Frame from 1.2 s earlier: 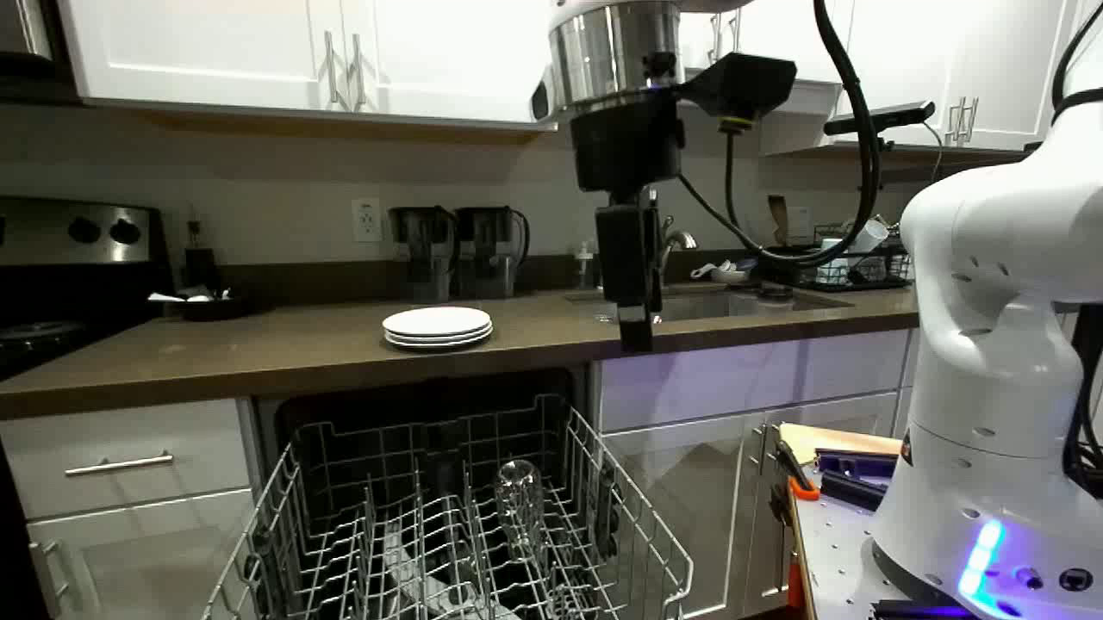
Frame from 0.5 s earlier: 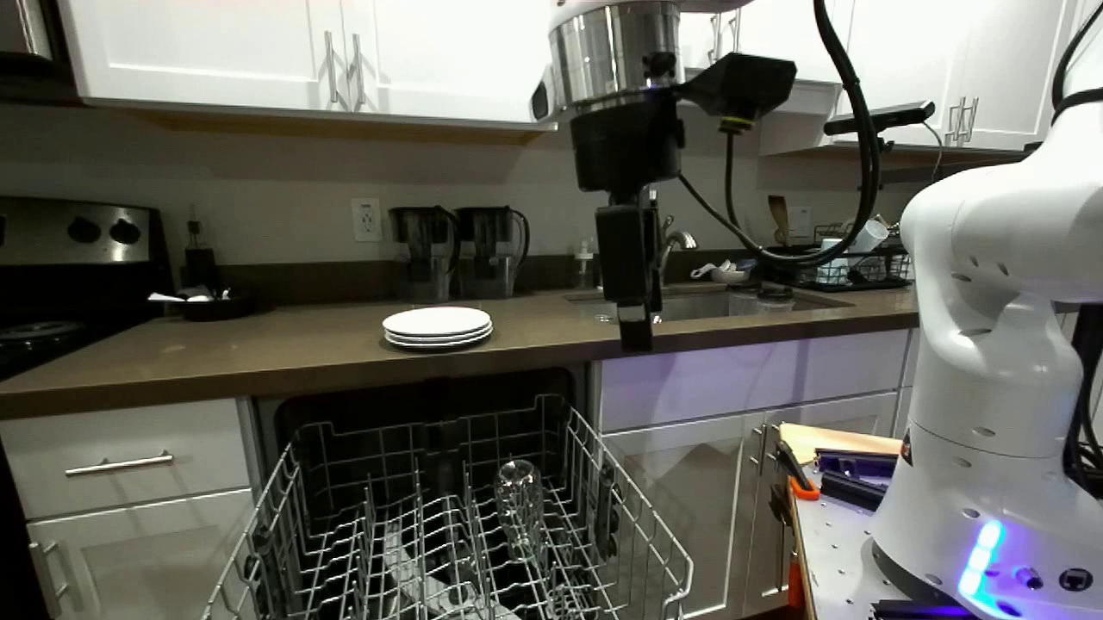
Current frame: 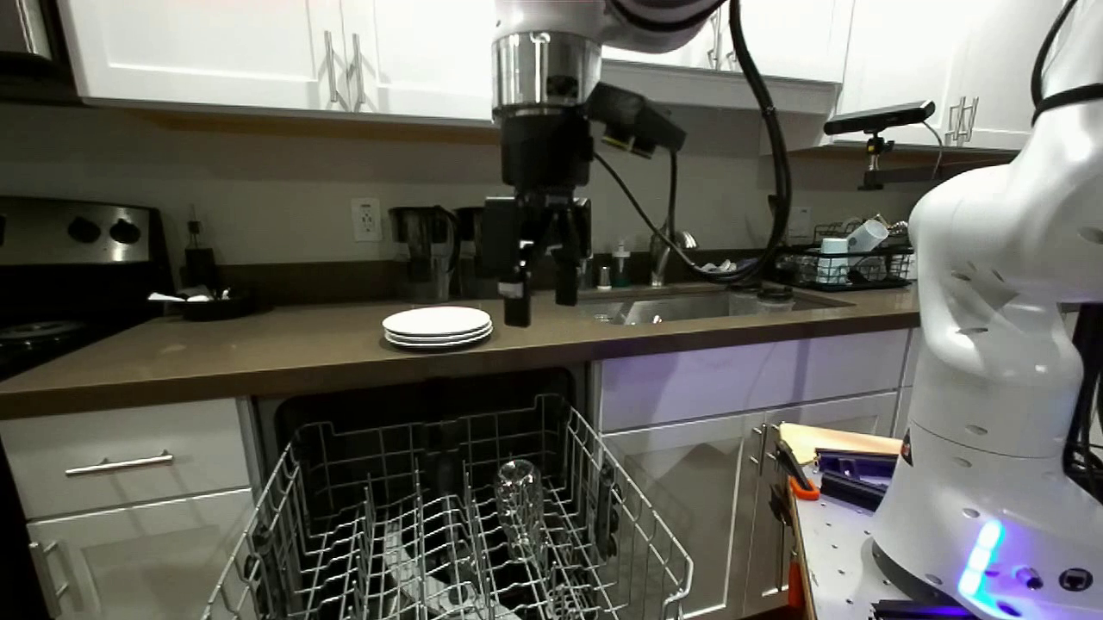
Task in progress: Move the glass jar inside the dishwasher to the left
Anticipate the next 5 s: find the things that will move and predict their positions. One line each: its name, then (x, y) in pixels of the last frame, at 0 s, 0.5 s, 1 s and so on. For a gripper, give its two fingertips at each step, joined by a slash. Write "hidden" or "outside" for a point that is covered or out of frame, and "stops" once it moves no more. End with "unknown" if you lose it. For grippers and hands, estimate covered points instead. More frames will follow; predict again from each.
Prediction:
clear glass jar: (521, 508) (521, 508) (521, 508) (521, 508) (521, 508) (521, 508) (521, 508) (521, 508) (518, 504) (512, 477) (508, 422)
gripper: (568, 305)/(523, 325) (516, 335)/(461, 354) (557, 377)/(505, 400) (575, 421)/(521, 439) (569, 436)/(514, 454) (535, 461)/(481, 475) (543, 460)/(494, 476) (544, 480)/(495, 498) (539, 488)/(495, 503) (535, 460)/(491, 474) (529, 399)/(483, 414)

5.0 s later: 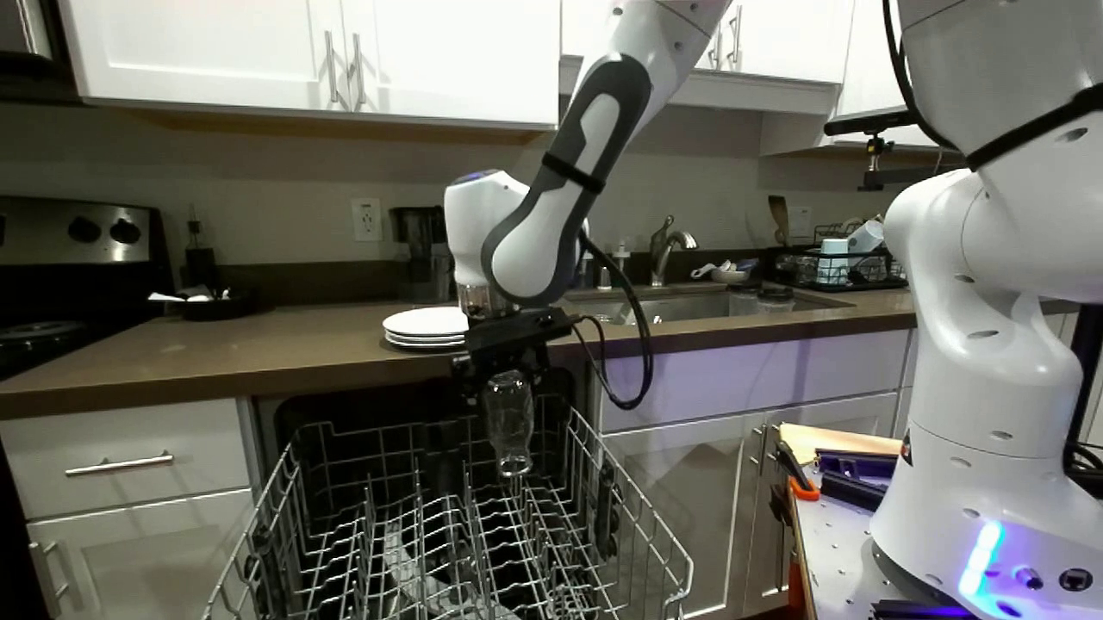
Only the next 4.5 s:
clear glass jar: (508, 422) (442, 430) (389, 484) (339, 538) (334, 544) (338, 536) (355, 545) (366, 567) (368, 575) (369, 580)
gripper: (529, 399)/(483, 414) (470, 401)/(413, 413) (405, 457)/(342, 473) (369, 503)/(305, 526) (359, 503)/(296, 531) (365, 493)/(305, 523) (383, 501)/(325, 532) (388, 527)/(330, 559) (390, 485)/(325, 519) (390, 435)/(323, 465)

